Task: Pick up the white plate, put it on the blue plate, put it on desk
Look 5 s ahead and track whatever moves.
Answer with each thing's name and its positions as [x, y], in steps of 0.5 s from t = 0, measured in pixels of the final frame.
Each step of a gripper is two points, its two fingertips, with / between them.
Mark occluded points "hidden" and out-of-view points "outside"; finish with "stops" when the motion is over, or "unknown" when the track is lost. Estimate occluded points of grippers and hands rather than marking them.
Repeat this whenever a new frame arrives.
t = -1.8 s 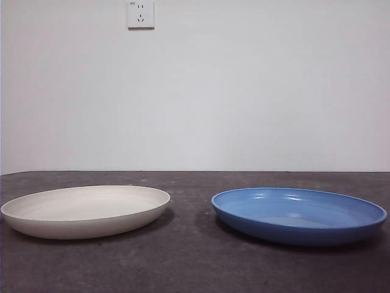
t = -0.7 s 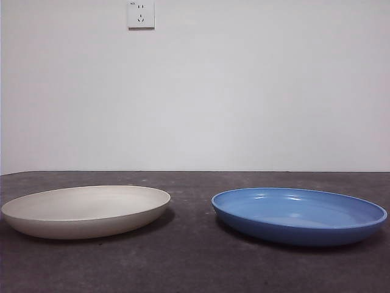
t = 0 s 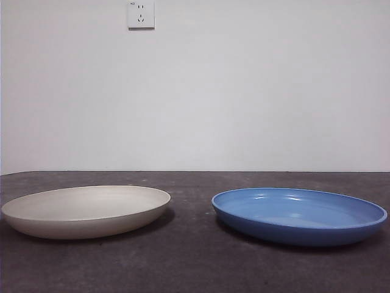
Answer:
white plate: [85, 212] [85, 212] [85, 212] [85, 212] [85, 212] [85, 212] [88, 211] [93, 204] [132, 175] [198, 143] [281, 136]
left gripper: outside outside [49, 12]/[0, 52] [47, 80]/[0, 124] [65, 150]/[6, 196] [68, 163]/[10, 207] [60, 183]/[17, 207] [40, 197]/[20, 204] [68, 171]/[56, 175] [131, 136]/[121, 140] [204, 130]/[198, 140]

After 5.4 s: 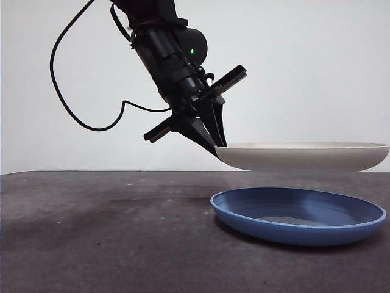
white plate: [303, 156] [303, 186] [304, 194] [296, 205] stops
left gripper: [226, 150]/[222, 161] [224, 174]/[219, 184] [228, 176]/[218, 185] [247, 161]/[206, 183] [251, 102]/[195, 138] [243, 54]/[188, 97] outside outside outside outside outside
right gripper: outside outside outside outside outside outside outside outside outside [348, 52]/[389, 85] [327, 130]/[388, 164]

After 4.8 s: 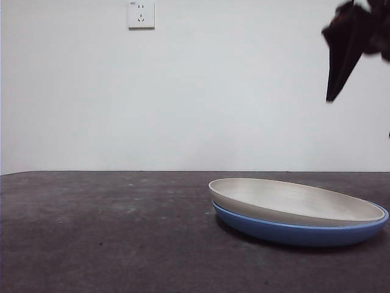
white plate: [296, 205] [296, 205] [296, 205] [295, 205] [292, 205] [271, 168] [216, 157] [185, 179] [185, 199] [188, 201] [188, 201]
blue plate: [299, 217] [299, 217] [299, 217] [299, 217] [296, 216] [274, 177] [220, 166] [189, 188] [189, 208] stops
right gripper: [329, 101]/[389, 137] [325, 165]/[385, 197] [313, 181]/[370, 207] [326, 194]/[352, 204] [346, 212]/[357, 209] [330, 170]/[340, 169] [279, 160]/[288, 159] [250, 179]/[259, 178] [251, 201]/[260, 199] [242, 197]/[279, 212] [265, 128]/[324, 147]

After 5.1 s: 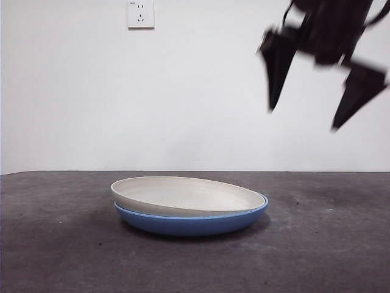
right gripper: [271, 110]/[334, 129] [262, 0]/[325, 39] outside outside outside outside outside outside outside outside outside

